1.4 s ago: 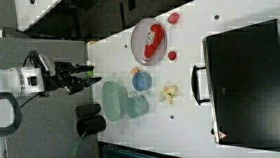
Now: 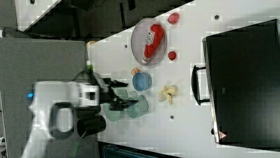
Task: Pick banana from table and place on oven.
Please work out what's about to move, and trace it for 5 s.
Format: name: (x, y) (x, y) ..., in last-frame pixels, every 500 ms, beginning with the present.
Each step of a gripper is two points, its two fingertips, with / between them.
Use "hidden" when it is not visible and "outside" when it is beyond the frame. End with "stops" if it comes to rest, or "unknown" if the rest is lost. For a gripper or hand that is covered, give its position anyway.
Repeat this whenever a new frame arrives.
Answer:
peeled yellow plush banana: (168, 93) (168, 93) (168, 93) (168, 93) (165, 89) (152, 86) (125, 85) (112, 83) (165, 85) (218, 87) (241, 88)
black two-finger gripper: (128, 85)/(138, 101) (139, 88)/(150, 103) (151, 90)/(161, 104) (161, 93)/(171, 105) (158, 90)/(165, 98) (145, 88)/(151, 93) (117, 86)/(123, 93) (102, 84)/(110, 93) (154, 87)/(162, 95) (207, 90)/(214, 98) (215, 90)/(228, 99)

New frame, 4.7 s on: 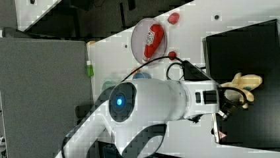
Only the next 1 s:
black two-finger gripper: (230, 92)/(237, 99) (204, 89)/(221, 100) (184, 86)/(209, 101)

